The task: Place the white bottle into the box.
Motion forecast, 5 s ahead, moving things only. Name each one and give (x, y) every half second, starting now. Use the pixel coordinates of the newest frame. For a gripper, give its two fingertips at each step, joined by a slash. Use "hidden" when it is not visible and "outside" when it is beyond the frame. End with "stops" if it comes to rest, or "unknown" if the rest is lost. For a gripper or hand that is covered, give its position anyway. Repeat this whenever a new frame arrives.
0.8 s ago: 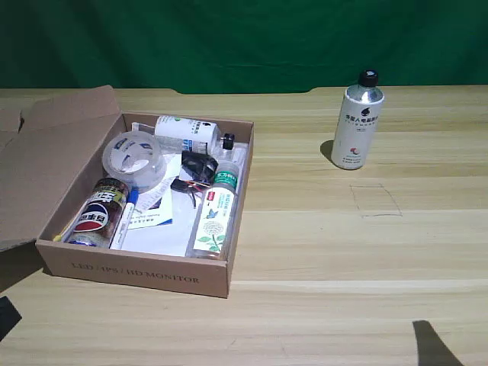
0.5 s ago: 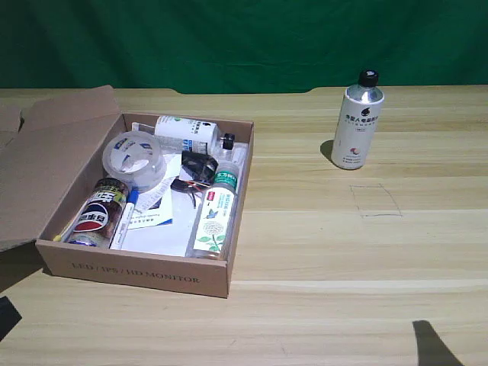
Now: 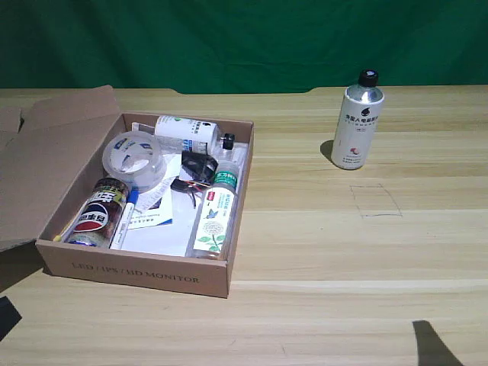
white bottle with black cap: (358, 122) (358, 122) (358, 122) (358, 122) (358, 122) (358, 122) (358, 122) (358, 122) (364, 119) (370, 116) (373, 114)
gripper: outside outside (464, 224)/outside (413, 152)/(465, 143) (382, 144)/(422, 140) (335, 137)/(374, 135) (337, 139)/(372, 140) (334, 134)/(368, 136) (345, 132)/(379, 134) (352, 130)/(385, 133) (354, 134)/(384, 136)

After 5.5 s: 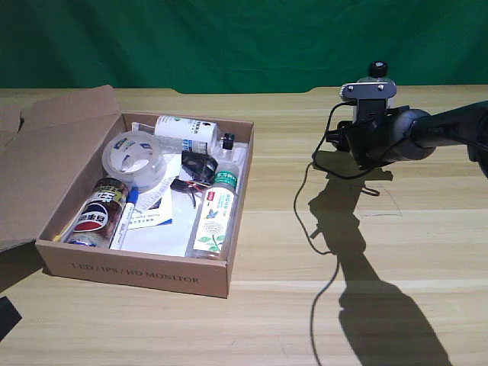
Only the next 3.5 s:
white bottle with black cap: (369, 113) (301, 60) (178, 72) (144, 111) (160, 174) (161, 193) stops
gripper: (351, 134)/(379, 132) (307, 76)/(339, 69) (140, 104)/(178, 85) (128, 151)/(166, 136) (128, 166)/(177, 150) (171, 124)/(217, 104) outside outside

